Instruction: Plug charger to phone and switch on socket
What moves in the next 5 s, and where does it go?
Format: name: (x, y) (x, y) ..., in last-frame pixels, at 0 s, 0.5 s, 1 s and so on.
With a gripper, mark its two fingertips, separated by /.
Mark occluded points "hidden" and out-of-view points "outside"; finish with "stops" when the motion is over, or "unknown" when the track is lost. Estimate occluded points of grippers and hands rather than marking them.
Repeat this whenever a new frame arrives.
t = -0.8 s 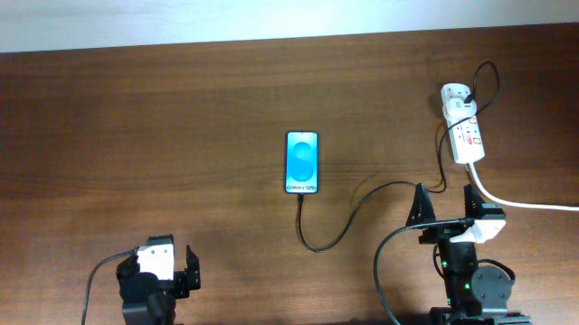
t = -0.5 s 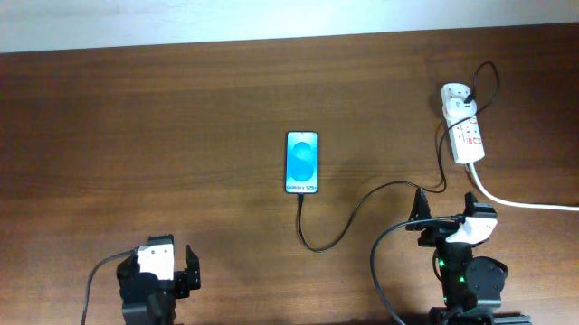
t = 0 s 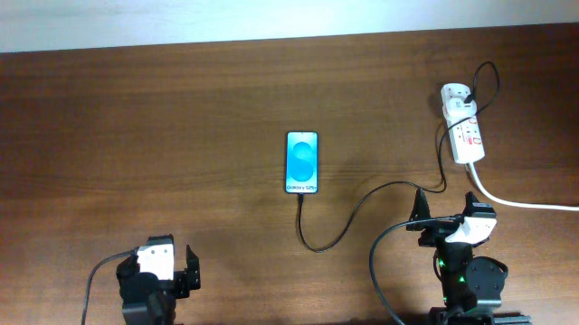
robot's left gripper: (139, 254)/(187, 249) (131, 204)/(184, 201) (137, 210)/(187, 207) stops

